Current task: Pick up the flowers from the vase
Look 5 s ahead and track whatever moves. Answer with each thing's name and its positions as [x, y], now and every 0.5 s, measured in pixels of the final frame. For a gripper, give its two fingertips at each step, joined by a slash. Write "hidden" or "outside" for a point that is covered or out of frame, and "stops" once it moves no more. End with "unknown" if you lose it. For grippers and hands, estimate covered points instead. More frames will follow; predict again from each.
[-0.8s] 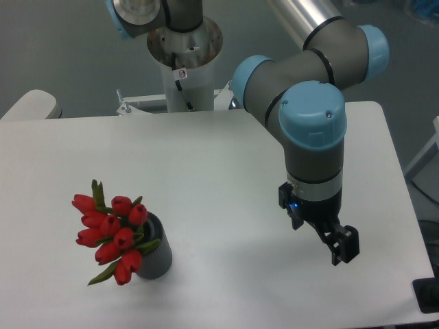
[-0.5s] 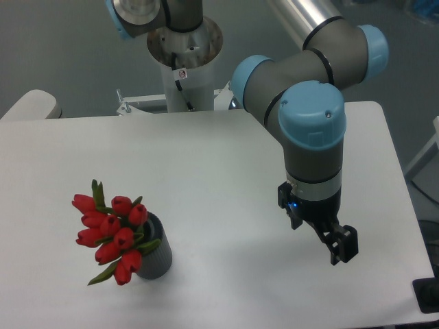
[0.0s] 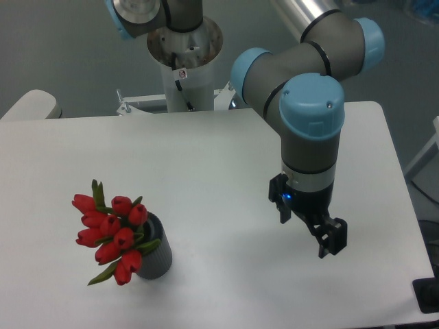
red tulip bouquet: [116, 234] [116, 234] [116, 234] [116, 234] [116, 234] [116, 234] [113, 233] [107, 230] [110, 230] [116, 224] [120, 212]
gripper: [326, 252]/[290, 221] [287, 247]/[250, 217] [239, 243]/[204, 212] [195, 233]/[160, 203] [159, 238]/[128, 205] [145, 240]/[117, 206] [131, 246]/[110, 218] [124, 243]/[114, 231] [125, 242]/[117, 232] [128, 235]/[117, 224] [128, 230]/[116, 219]

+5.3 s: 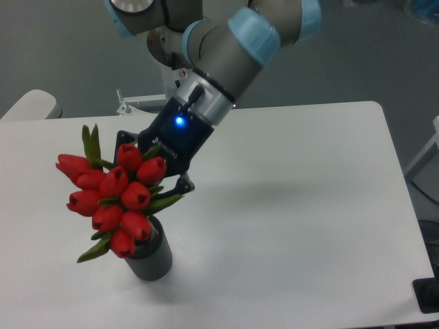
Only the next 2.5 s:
red tulip bouquet: [120, 197] [135, 178] [195, 206] [255, 234] [287, 253] [293, 261]
gripper: [126, 215]/[113, 204] [138, 206]/[122, 195] [207, 230]/[190, 220] [269, 255]/[253, 246] [291, 272]/[275, 264] [294, 275]/[278, 267]

